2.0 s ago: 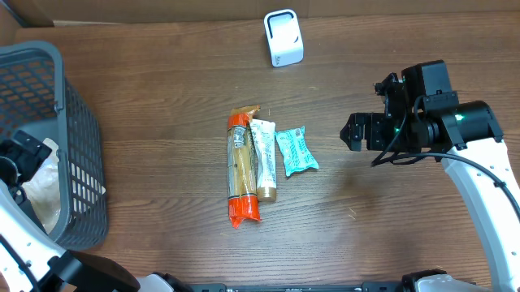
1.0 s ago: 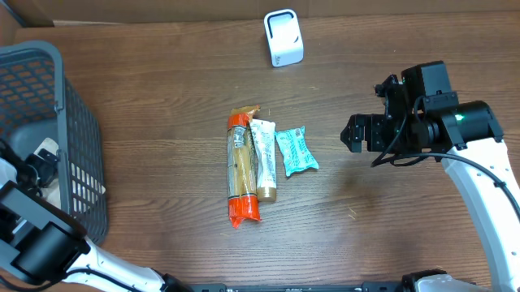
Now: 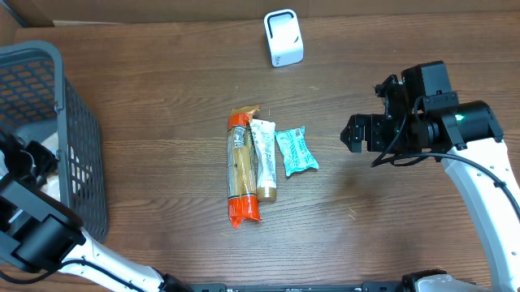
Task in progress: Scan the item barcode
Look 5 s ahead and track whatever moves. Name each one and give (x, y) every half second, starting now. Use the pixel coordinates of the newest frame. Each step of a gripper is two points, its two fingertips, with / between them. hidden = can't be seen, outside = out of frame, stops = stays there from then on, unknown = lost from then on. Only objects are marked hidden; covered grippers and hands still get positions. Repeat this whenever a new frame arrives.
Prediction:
grey plastic basket: (42, 148) (42, 148) (42, 148) (42, 148) (42, 148) (42, 148) (42, 148) (40, 151) (36, 155) (32, 160) (31, 161)
translucent white pouch: (47, 170) (12, 112) (82, 74) (136, 93) (179, 151) (197, 174) stops
robot's left gripper: (55, 176)/(60, 170) outside/(2, 108) (46, 46)/(55, 41) (173, 97)/(182, 95) (185, 152)/(219, 142) (173, 132)/(211, 121) (121, 159)/(161, 139) (67, 186)/(111, 160) (63, 197)/(105, 171) (107, 155)/(150, 146) (117, 149)/(160, 143)
robot's right gripper: (344, 144)/(385, 142) (345, 145)/(385, 143) (345, 145)/(385, 143) (344, 144)/(385, 142) (344, 143)/(385, 142) (344, 143)/(385, 142) (344, 142)/(385, 140) (344, 139)/(384, 137) (344, 142)/(385, 140) (339, 135)/(378, 133) (311, 144)/(343, 138)

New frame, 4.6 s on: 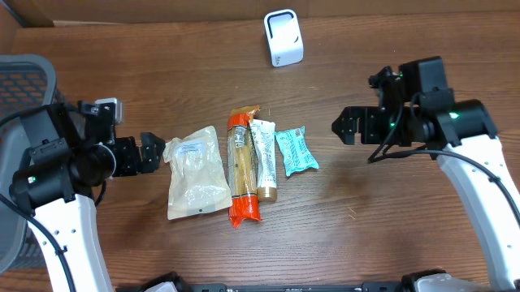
small teal packet: (296, 151) (296, 151) (296, 151) (294, 151) (310, 152) (316, 151) (316, 151) (316, 151) (315, 150) (310, 146) (308, 140)
robot's right gripper: (335, 134)/(373, 131) (307, 145)/(336, 139) (305, 156)/(326, 154) (303, 165)/(311, 165) (333, 162)/(337, 161) (298, 142)/(315, 142) (341, 137)/(365, 149) (339, 161)/(361, 176) (320, 155)/(339, 171) (319, 162)/(319, 162) (323, 142)/(324, 143)

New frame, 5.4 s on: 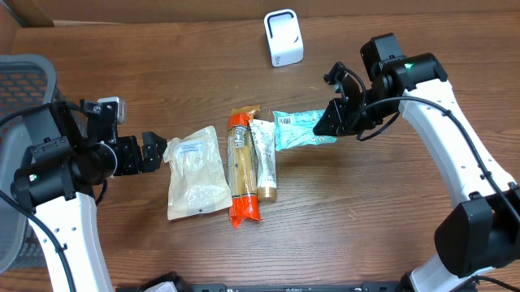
small teal packet: (304, 129) (325, 23) hidden (294, 3) (291, 6) (289, 9) (289, 12) (292, 9) (306, 6) (353, 31) (412, 97)
robot's right gripper: (319, 136)/(320, 135) (342, 33)/(343, 33) outside (304, 10)/(304, 9) (299, 4)/(299, 4) (297, 9)/(297, 8) (299, 13)/(299, 13) (301, 10)/(301, 10) (309, 8)/(309, 7) (393, 38)/(393, 38) (432, 121)/(432, 121)

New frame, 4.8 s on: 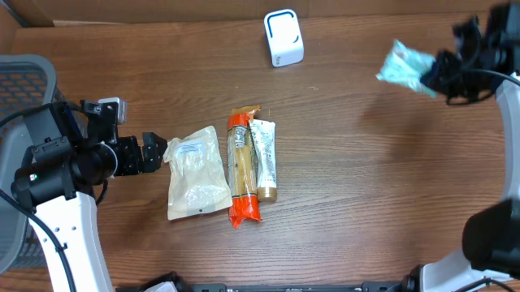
small teal packet: (408, 69) (419, 140) stops
white tube with gold cap: (265, 160) (265, 160) (265, 160) (265, 160) (265, 160) (271, 159) (289, 150) (298, 142) (297, 140) (298, 142) (304, 142)
robot's right gripper: (425, 87)/(426, 87) (424, 142)/(442, 158) (405, 110)/(433, 132) (292, 134)/(306, 134) (256, 159)/(256, 159) (266, 177)/(266, 177) (311, 172)/(314, 171) (320, 132)/(344, 140) (279, 141)/(311, 156) (293, 154)/(300, 158) (315, 161)/(316, 161)

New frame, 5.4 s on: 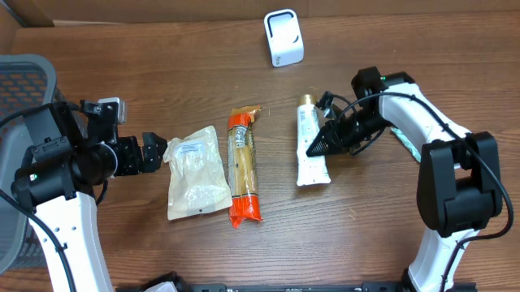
white tube with gold cap: (310, 141) (306, 99) (308, 87) (313, 18) hidden (309, 5) (303, 14) (354, 24) (406, 34) (415, 60) (414, 90)
robot's right gripper: (311, 157)/(312, 157) (306, 118)/(307, 118) (307, 108)/(308, 107) (319, 37)/(320, 36) outside (317, 17)/(318, 16) (317, 23)/(317, 22) (319, 36)/(319, 35) (377, 41)/(378, 41) (403, 108)/(403, 109) (401, 125)/(413, 137)

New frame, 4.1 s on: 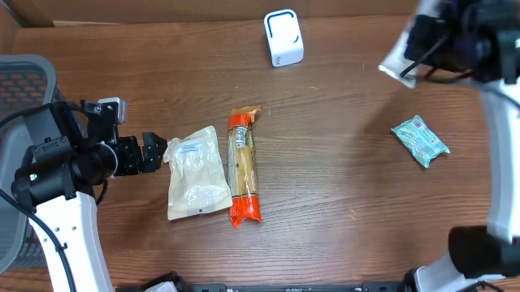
small teal packet: (420, 140) (422, 145) (424, 150) (425, 154) stops
white tube with gold cap: (416, 36) (415, 66) (414, 96) (413, 120) stops
orange-ended spaghetti pack: (242, 166) (242, 166) (242, 166) (242, 166) (242, 166) (242, 166) (242, 166) (242, 166) (242, 166) (243, 166) (271, 153)
robot's right gripper: (409, 47)/(411, 47) (406, 115)/(407, 116) (398, 122)/(411, 135) (378, 93)/(401, 111) (374, 97)/(401, 118) (376, 99)/(405, 121) (344, 89)/(379, 102) (268, 125)/(302, 126) (236, 168)/(268, 163) (240, 176)/(259, 175) (255, 179)/(259, 178)

